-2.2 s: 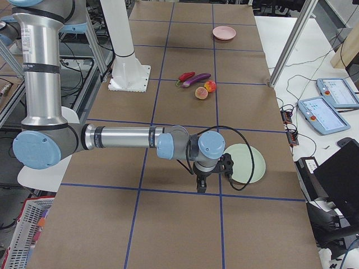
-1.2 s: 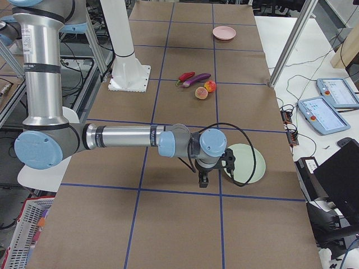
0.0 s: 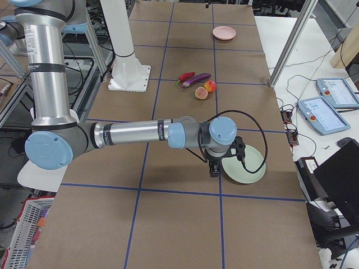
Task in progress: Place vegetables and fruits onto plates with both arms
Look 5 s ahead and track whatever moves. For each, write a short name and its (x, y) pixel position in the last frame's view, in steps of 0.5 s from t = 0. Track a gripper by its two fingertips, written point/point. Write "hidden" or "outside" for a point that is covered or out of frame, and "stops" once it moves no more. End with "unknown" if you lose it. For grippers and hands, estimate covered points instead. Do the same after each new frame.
red chili pepper: (186, 76) (186, 76) (186, 76) (186, 76) (186, 76) (185, 76) (184, 76) (191, 67) (198, 58) (208, 47) (218, 36)
robot's left gripper: (209, 5)/(207, 9) (202, 23)/(204, 26) (191, 44)/(194, 49) (185, 62)/(189, 69) (184, 70)/(188, 77) (184, 73)/(187, 78) (184, 75)/(186, 78) (191, 70)/(192, 72) (200, 59)/(201, 61) (210, 48)/(211, 50) (217, 38)/(218, 40)
robot's right gripper: (210, 152)/(212, 172) (210, 151)/(212, 171) (210, 150)/(213, 170) (210, 149)/(213, 169) (210, 149)/(213, 169) (212, 147)/(215, 166) (221, 130)/(223, 149) (227, 103)/(228, 119) (224, 85)/(224, 98) (215, 80)/(216, 91) (209, 76)/(211, 86)

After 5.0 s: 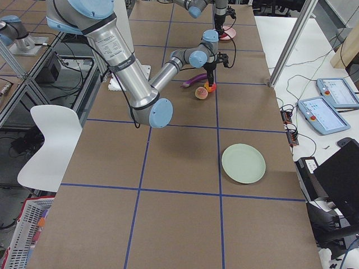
red chili pepper: (218, 36) (221, 31) (222, 29) (223, 28) (223, 28) (224, 27) (224, 27) (226, 22) (229, 20) (230, 24) (228, 27)
yellow-pink peach: (201, 93) (201, 93) (201, 93) (201, 93) (201, 93) (202, 92) (202, 91) (210, 85) (220, 84) (231, 96) (240, 114)
robot's left gripper: (217, 37)/(218, 39) (221, 30)/(222, 33) (222, 29)/(223, 31) (222, 29)/(224, 31) (222, 29)/(224, 31) (223, 29)/(224, 31) (223, 28)/(225, 30) (226, 23)/(227, 25) (229, 21)/(229, 24) (229, 26)/(229, 28) (229, 26)/(229, 30)
robot's right gripper: (209, 76)/(211, 86) (207, 79)/(209, 88) (204, 82)/(206, 90) (204, 85)/(206, 93) (204, 88)/(206, 96) (203, 89)/(205, 96) (204, 87)/(206, 94) (211, 77)/(212, 85) (223, 78)/(224, 86) (235, 90)/(238, 98) (242, 107)/(247, 115)

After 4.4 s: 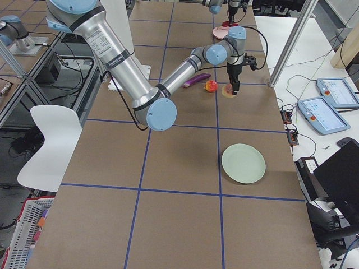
red chili pepper: (230, 24) (229, 26) (227, 29) stops
purple eggplant: (196, 79) (196, 79) (196, 79) (196, 79) (196, 79) (196, 79) (196, 79) (196, 79) (196, 79) (196, 79) (201, 71)
yellow-pink peach: (229, 91) (238, 109) (246, 127) (246, 135) (245, 144) (245, 152) (243, 152) stops
robot's left gripper: (229, 25)/(229, 27) (229, 27)/(229, 30) (231, 23)/(231, 31) (236, 20)/(237, 28) (236, 25)/(238, 32) (227, 39)/(231, 45) (214, 54)/(219, 61) (204, 66)/(208, 74) (197, 73)/(201, 80) (196, 76)/(199, 81) (198, 73)/(200, 76)
robot's right gripper: (231, 86)/(234, 94) (240, 101)/(245, 109) (247, 123)/(254, 130) (250, 140)/(257, 148) (245, 145)/(252, 153) (241, 141)/(249, 152) (244, 134)/(251, 146) (243, 116)/(248, 129) (243, 103)/(247, 116) (243, 98)/(246, 111) (239, 91)/(241, 104)

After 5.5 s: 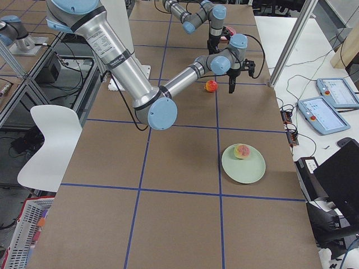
purple eggplant: (209, 57) (219, 45) (229, 32) (231, 29) (232, 27) (233, 25) (231, 27) (229, 28) (227, 30) (226, 31) (225, 32)
red-orange pomegranate: (211, 86) (211, 86) (211, 86) (211, 86) (211, 86) (212, 85) (217, 81) (221, 77) (233, 84) (244, 90) (256, 113)
robot's left gripper: (209, 57)/(212, 60) (222, 42)/(223, 45) (229, 31)/(230, 34) (231, 28)/(232, 31) (233, 25)/(234, 28) (233, 24)/(234, 27) (233, 26)/(234, 29) (230, 28)/(230, 31) (226, 32)/(226, 35) (229, 28)/(227, 35) (234, 21)/(233, 28)
robot's right gripper: (231, 81)/(231, 93) (226, 77)/(226, 87) (220, 76)/(219, 86) (214, 77)/(214, 87) (212, 80)/(212, 90) (210, 83)/(210, 92) (212, 81)/(212, 89) (220, 75)/(220, 83) (229, 75)/(229, 84) (241, 83)/(243, 91) (255, 107)/(261, 115)

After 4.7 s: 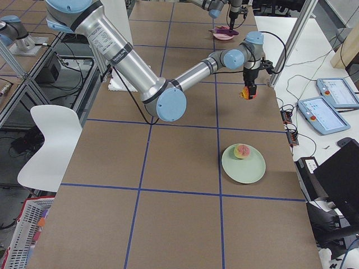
red-orange pomegranate: (248, 93) (261, 126) (260, 151) (252, 165) (247, 166) stops
robot's left gripper: (231, 26)/(230, 33) (235, 19)/(235, 27) (236, 20)/(236, 28) (235, 22)/(236, 29) (236, 22)/(236, 29) (236, 19)/(236, 27) (231, 10)/(229, 16) outside/(218, 4) outside outside outside
robot's right gripper: (247, 90)/(250, 99) (260, 120)/(268, 129) (257, 152)/(266, 163) (248, 161)/(256, 173) (243, 159)/(250, 171) (245, 146)/(251, 161) (239, 127)/(243, 142) (221, 134)/(224, 152) (210, 146)/(211, 165) (203, 155)/(203, 175) (200, 164)/(199, 184)

